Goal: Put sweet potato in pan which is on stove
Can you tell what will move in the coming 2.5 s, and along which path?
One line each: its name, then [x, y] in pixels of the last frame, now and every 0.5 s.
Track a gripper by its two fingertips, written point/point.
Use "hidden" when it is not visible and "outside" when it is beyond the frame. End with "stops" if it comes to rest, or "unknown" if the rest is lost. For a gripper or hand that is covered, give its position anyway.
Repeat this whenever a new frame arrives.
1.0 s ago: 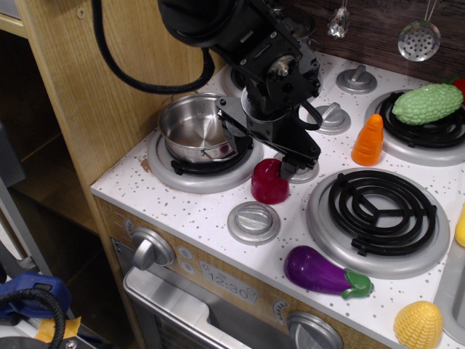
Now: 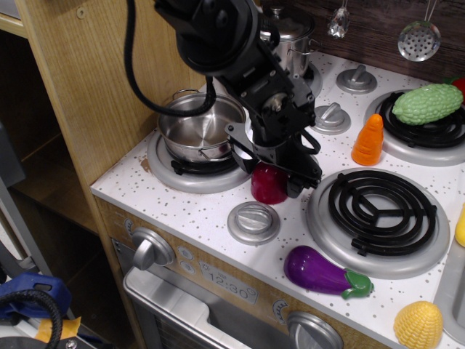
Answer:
dark red toy sweet potato: [270, 181] [269, 182] [272, 153] [241, 123] [207, 108] [202, 118]
black robot gripper: [248, 172]/[293, 196] [248, 177]/[291, 198] [251, 147]/[295, 169] [222, 116]/[262, 141] [191, 100]/[225, 125] [186, 108]/[219, 135]

